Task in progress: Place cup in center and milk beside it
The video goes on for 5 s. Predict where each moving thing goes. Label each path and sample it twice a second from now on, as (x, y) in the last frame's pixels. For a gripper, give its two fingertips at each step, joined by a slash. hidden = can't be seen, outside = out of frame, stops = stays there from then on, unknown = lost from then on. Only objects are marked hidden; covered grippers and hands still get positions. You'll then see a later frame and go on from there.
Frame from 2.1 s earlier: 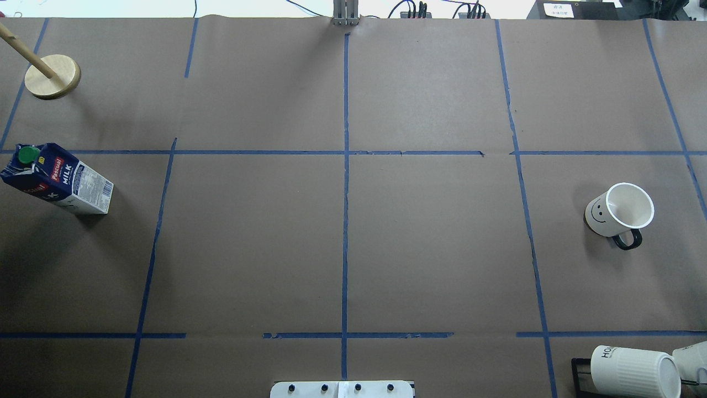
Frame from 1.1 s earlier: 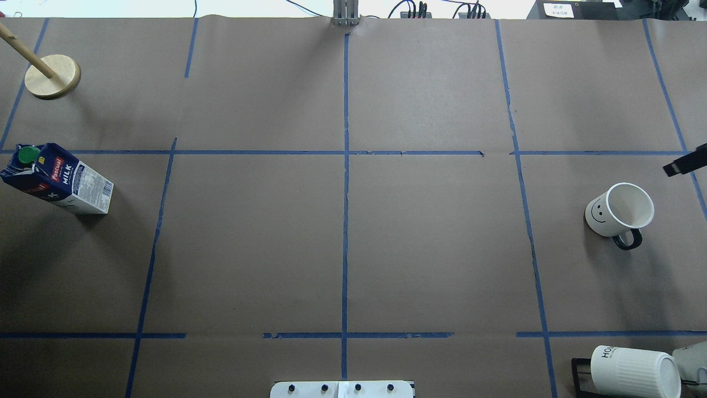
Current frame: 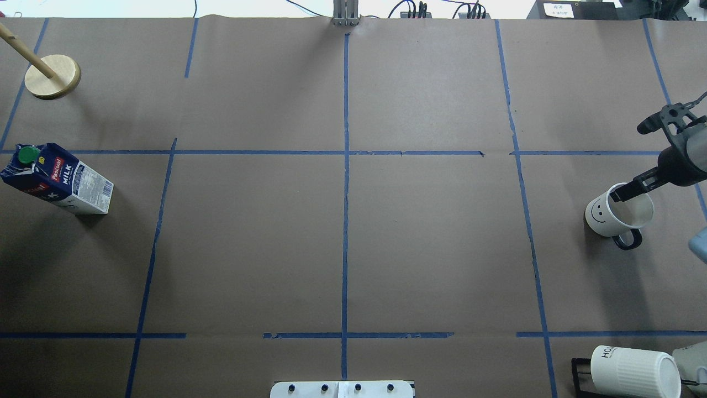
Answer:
white mug with black handle: (619, 212) (619, 212) (615, 209) (570, 179) (491, 165) (423, 170) (376, 178) (366, 180) stops
robot's right gripper: (612, 197)/(644, 181) (611, 205)/(638, 190) (620, 202)/(624, 199) (594, 183)/(595, 182) (505, 162)/(507, 162) (424, 169)/(425, 169) (391, 177)/(393, 176) (381, 175)/(382, 174) (378, 179)/(384, 177) (380, 153)/(417, 146) (481, 121)/(525, 113)

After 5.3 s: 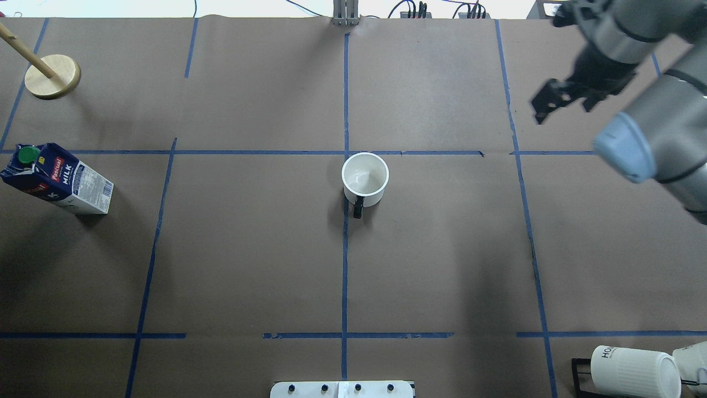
blue and white milk carton: (60, 179) (60, 179) (60, 179) (63, 177) (67, 175) (76, 166) (175, 162) (261, 166) (304, 173) (321, 176) (321, 177)
robot's left gripper: outside outside outside/(41, 146) (9, 157)/(57, 161) (26, 164)/(62, 168) (58, 144)/(79, 146) (160, 142)/(182, 143) (265, 144)/(286, 145) (308, 156)/(329, 156) (308, 159)/(332, 159) (291, 145)/(338, 146)
robot's right gripper: (580, 128)/(623, 114) outside outside outside stops

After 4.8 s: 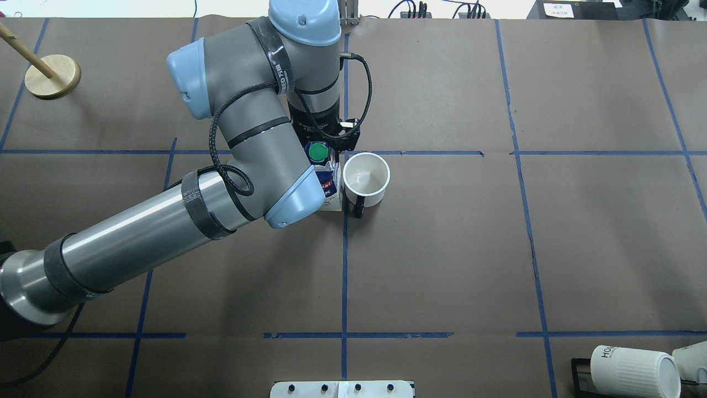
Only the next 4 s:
robot's left gripper: (301, 157)/(337, 157) (274, 130)/(322, 134) (142, 123)/(191, 134) outside/(19, 152) outside outside outside outside outside

